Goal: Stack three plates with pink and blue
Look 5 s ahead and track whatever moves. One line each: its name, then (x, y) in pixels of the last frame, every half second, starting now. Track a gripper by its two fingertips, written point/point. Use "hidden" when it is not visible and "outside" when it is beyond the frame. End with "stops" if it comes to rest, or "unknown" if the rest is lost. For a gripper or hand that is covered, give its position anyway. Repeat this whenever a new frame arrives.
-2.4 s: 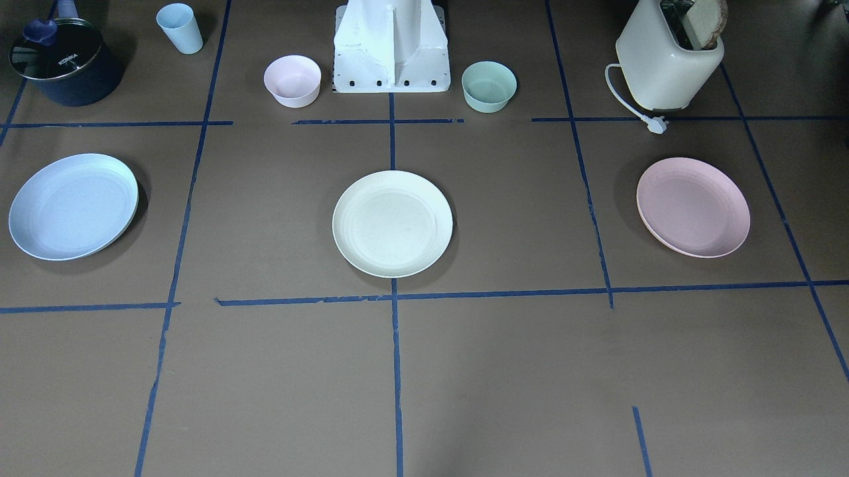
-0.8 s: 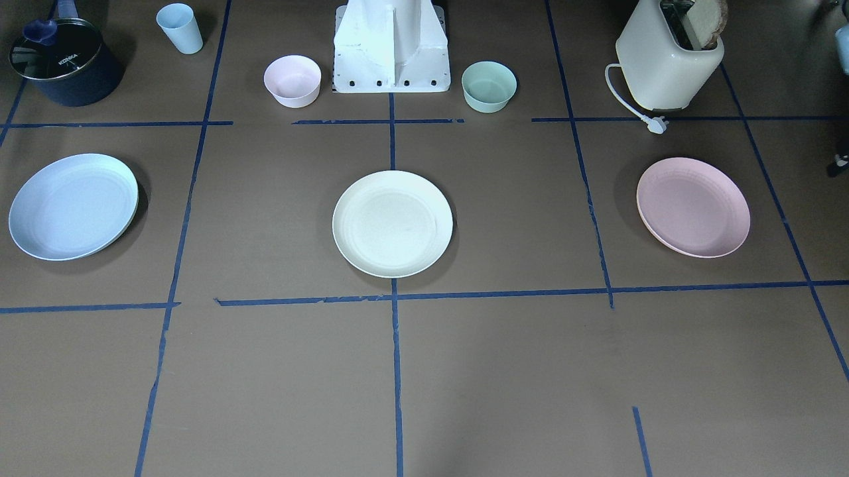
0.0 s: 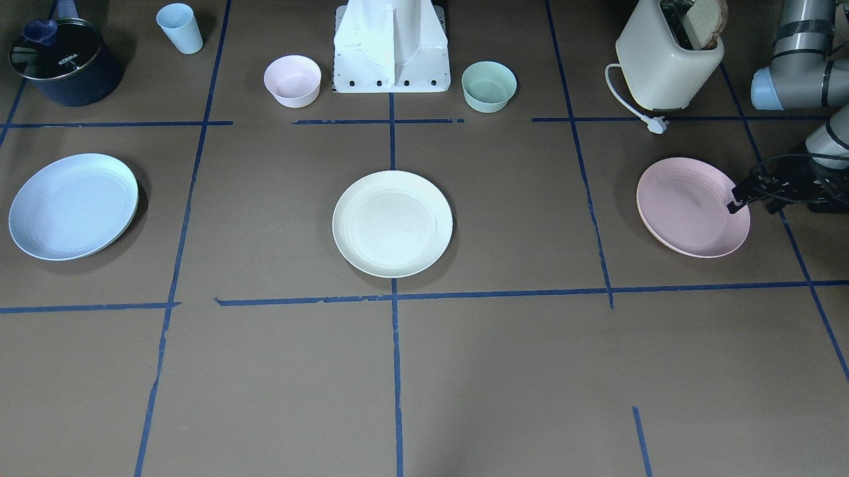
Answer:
pink plate: (692, 207) (690, 207) (614, 211) (528, 216) (442, 220) (395, 218) stops
robot's left gripper: (764, 212)/(728, 211) (746, 213)/(728, 214) (715, 203)/(714, 203) (637, 209)/(635, 209) (499, 214)/(498, 214) (450, 202)/(447, 202) (471, 202)/(444, 203) (608, 199)/(559, 193) (824, 187)/(771, 175) outside/(835, 164) outside/(837, 163)

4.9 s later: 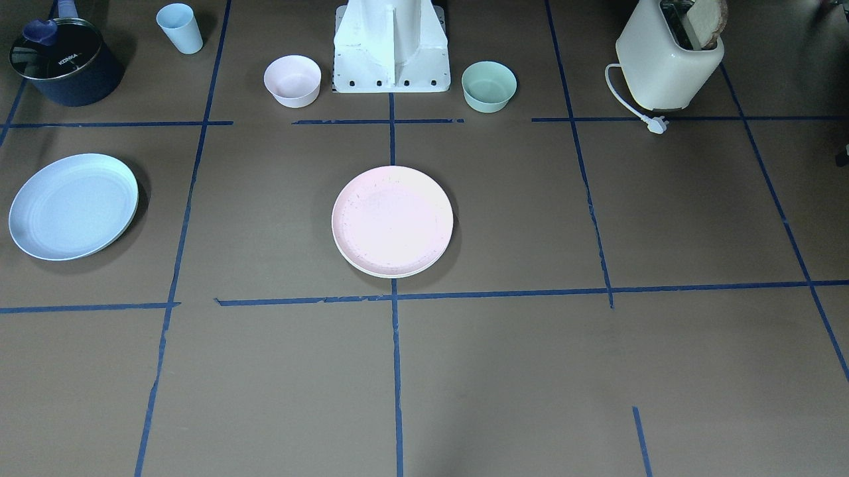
light blue plate: (73, 207) (73, 207) (73, 207) (105, 212) (147, 220) (199, 225) (283, 223) (368, 221) (391, 220) stops
robot's left gripper: outside/(837, 163) outside/(840, 162) outside/(843, 161) outside/(844, 161) outside/(844, 161) outside/(844, 162) outside/(846, 163) outside/(846, 163) outside/(844, 161) outside outside
robot's right gripper: outside (19, 201)/outside (20, 208)/(2, 210) (22, 208)/(19, 209) (82, 218)/(79, 219) (220, 225)/(217, 225) (317, 207)/(315, 207) (342, 203)/(331, 203) (324, 220)/(281, 216) (175, 253)/(119, 254) outside

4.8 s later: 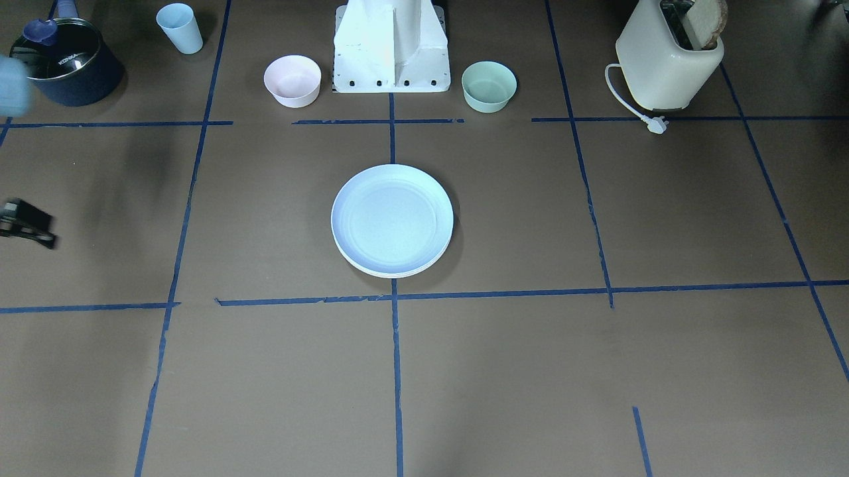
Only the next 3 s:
robot's right gripper: (46, 247)/outside outside outside outside stops

